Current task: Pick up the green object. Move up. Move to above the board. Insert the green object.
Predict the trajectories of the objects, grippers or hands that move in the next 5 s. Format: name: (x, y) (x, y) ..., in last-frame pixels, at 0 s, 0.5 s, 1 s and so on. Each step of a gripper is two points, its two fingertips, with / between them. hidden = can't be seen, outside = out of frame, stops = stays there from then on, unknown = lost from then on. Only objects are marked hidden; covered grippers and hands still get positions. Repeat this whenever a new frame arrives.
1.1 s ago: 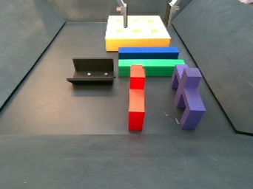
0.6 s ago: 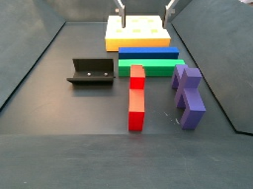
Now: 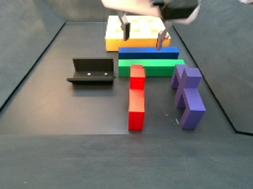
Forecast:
green bar: (151, 67) (151, 67) (151, 67) (151, 67) (151, 67) (151, 67) (152, 67) (152, 68) (153, 67) (154, 58) (161, 31)
gripper: (126, 38)/(157, 46) (130, 47)/(152, 60) (135, 50)/(147, 65) (141, 50)/(148, 65) (148, 54)/(154, 68) (150, 58)/(155, 72) (151, 60)/(154, 67) (152, 61)/(154, 68) (152, 61)/(154, 68) (155, 51)/(157, 57) (161, 11)/(165, 15)

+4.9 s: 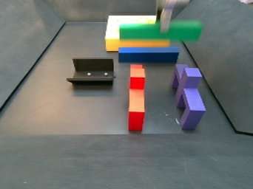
green bar: (161, 31) hidden hidden hidden hidden hidden hidden hidden hidden (151, 12) (150, 15)
gripper: (160, 20)/(163, 25) outside outside outside outside outside outside outside outside (144, 6)/(154, 5) (143, 11)/(152, 11)

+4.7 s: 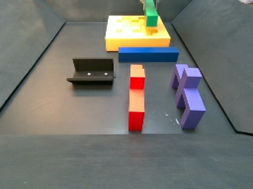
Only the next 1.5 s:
green bar: (151, 12) (149, 16) (147, 20) (146, 23)
gripper: (144, 8)/(154, 8) (141, 13)/(150, 12) (140, 17)/(150, 16) (139, 19)/(148, 18)

